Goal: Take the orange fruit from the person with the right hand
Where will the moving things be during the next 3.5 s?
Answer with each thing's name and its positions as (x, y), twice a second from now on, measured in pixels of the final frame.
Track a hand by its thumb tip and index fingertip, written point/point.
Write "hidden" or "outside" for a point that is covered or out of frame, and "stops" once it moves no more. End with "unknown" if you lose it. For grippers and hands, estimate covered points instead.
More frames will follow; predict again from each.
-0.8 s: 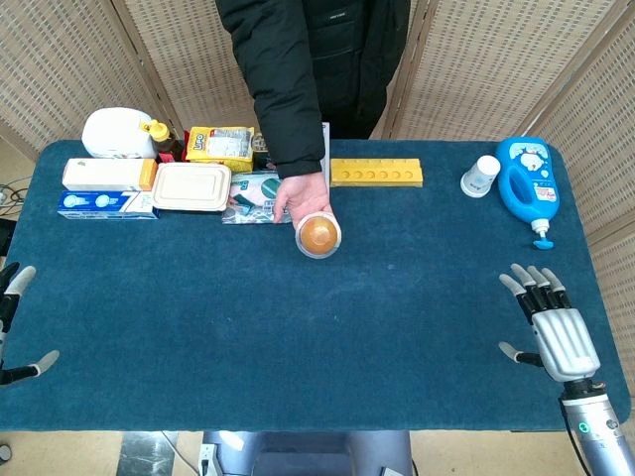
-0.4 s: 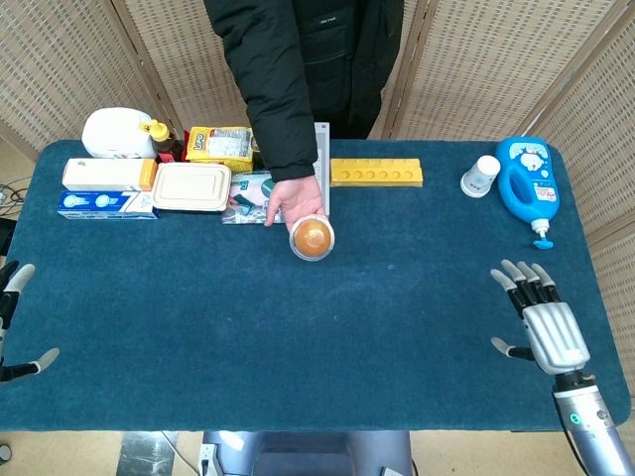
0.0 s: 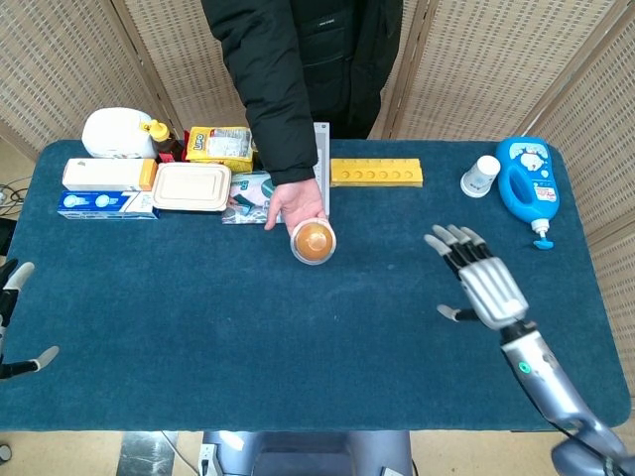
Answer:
orange fruit jelly cup: (314, 241) (317, 242) (319, 240) (324, 239) (350, 251) (377, 277) (371, 286) (369, 286)
left robot hand: (58, 348)/(32, 264) (54, 344)/(28, 260) (52, 343)/(23, 259) (50, 342)/(20, 258) (52, 344)/(23, 259) (55, 345)/(28, 261) stops
right robot hand: (438, 307)/(425, 237) (363, 283)/(345, 225) (336, 268)/(323, 219) (329, 259)/(321, 217) (356, 272)/(345, 228) (385, 295)/(371, 255) (399, 306)/(383, 262) (423, 314)/(408, 261)
person's hand: (266, 229)/(298, 251) (268, 229)/(302, 253) (267, 229)/(305, 253) (267, 228)/(308, 255) (263, 228)/(310, 260) (246, 223)/(291, 257) stops

